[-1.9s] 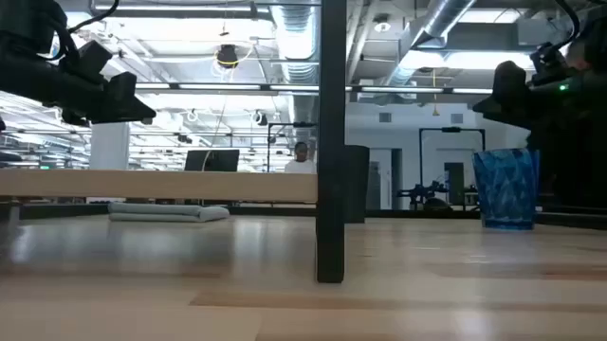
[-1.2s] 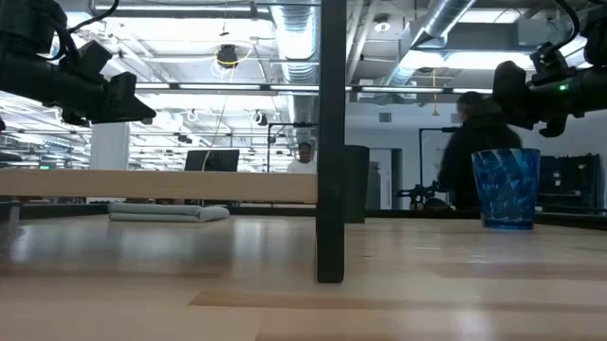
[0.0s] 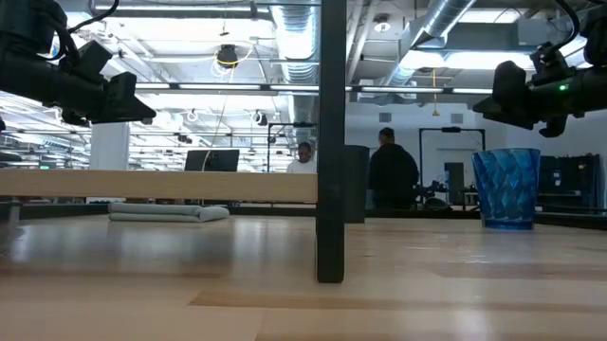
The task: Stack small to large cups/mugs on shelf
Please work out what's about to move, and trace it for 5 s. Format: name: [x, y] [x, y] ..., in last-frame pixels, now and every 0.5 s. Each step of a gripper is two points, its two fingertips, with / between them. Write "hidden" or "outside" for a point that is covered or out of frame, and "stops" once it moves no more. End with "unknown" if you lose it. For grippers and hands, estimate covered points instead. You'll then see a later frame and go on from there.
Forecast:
robot's left gripper: [146, 116]/[157, 114] [146, 116]/[157, 114] [146, 116]/[157, 114] [146, 116]/[157, 114] [146, 116]/[157, 114] [146, 116]/[157, 114] [146, 116]/[157, 114] [146, 116]/[157, 114] [146, 116]/[157, 114] [146, 116]/[157, 114] outside

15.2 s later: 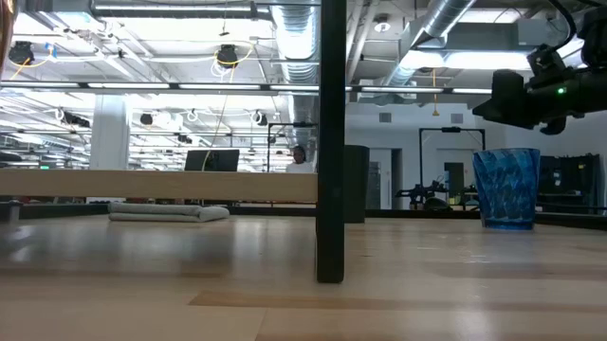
robot's left gripper: outside outside outside outside outside outside outside [173, 8]/outside [183, 36]/[183, 27] [176, 62]/[180, 55] [164, 69]/[167, 62]
robot's right gripper: [473, 112]/[484, 118] [466, 83]/[470, 93] [469, 69]/[473, 81] [470, 71]/[474, 83] [470, 69]/[474, 85] [470, 67]/[474, 84] [470, 65]/[473, 82] [457, 74]/[461, 90] [444, 68]/[448, 85] [427, 59]/[428, 76] [380, 54]/[385, 69]

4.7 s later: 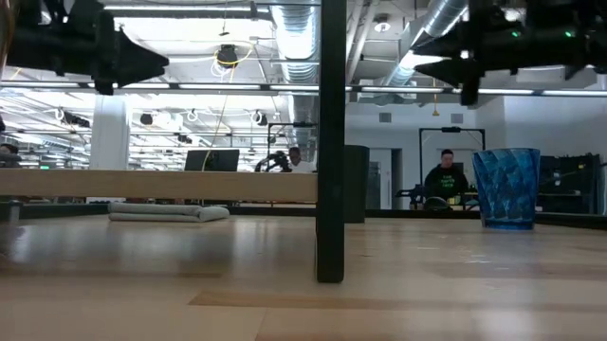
dark gray cup: [348, 184] [348, 184] [348, 184] [348, 184] [348, 184] [348, 184] [340, 183] [314, 140] [285, 110] [255, 79] [226, 48]
robot's left gripper: [167, 66]/[171, 58] [163, 69]/[167, 61] [162, 70]/[167, 62] [161, 71]/[166, 63] [160, 72]/[166, 64] [161, 72]/[166, 63] [161, 75]/[166, 65] [160, 89]/[166, 81] [160, 89]/[166, 82] [160, 89]/[165, 84] [159, 95]/[165, 90]
robot's right gripper: [411, 50]/[412, 66] [372, 75]/[380, 88] [354, 79]/[363, 90] [364, 91]/[376, 102] [371, 110]/[384, 120] [352, 146]/[365, 154] [343, 160]/[350, 163] [330, 120]/[330, 120] outside outside [256, 33]/[256, 33]

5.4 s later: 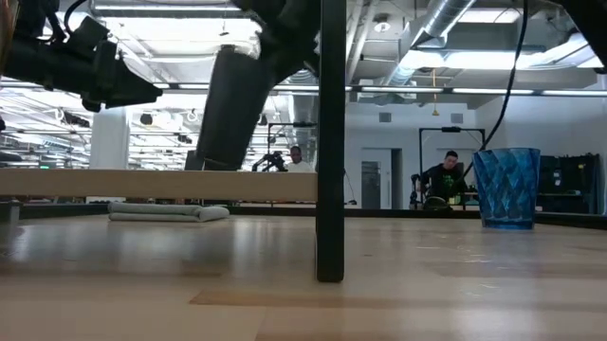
dark gray cup: [230, 116] [240, 157] [248, 173] [243, 173] [239, 173] stops
robot's left gripper: [159, 95]/[165, 90] [159, 95]/[165, 90] [159, 96]/[165, 90] [159, 96]/[165, 91] [159, 96]/[165, 91] [160, 94]/[165, 89] [161, 94]/[166, 88] [161, 86]/[167, 79] [160, 78]/[166, 70] stops
robot's right gripper: [253, 92]/[253, 92] [255, 127]/[255, 127] [260, 145]/[261, 145] [254, 141]/[257, 142] [249, 139]/[255, 142] [243, 134]/[261, 143] [246, 72]/[263, 86] [295, 4]/[308, 18] outside [441, 9]/[456, 11] [459, 21]/[464, 38]

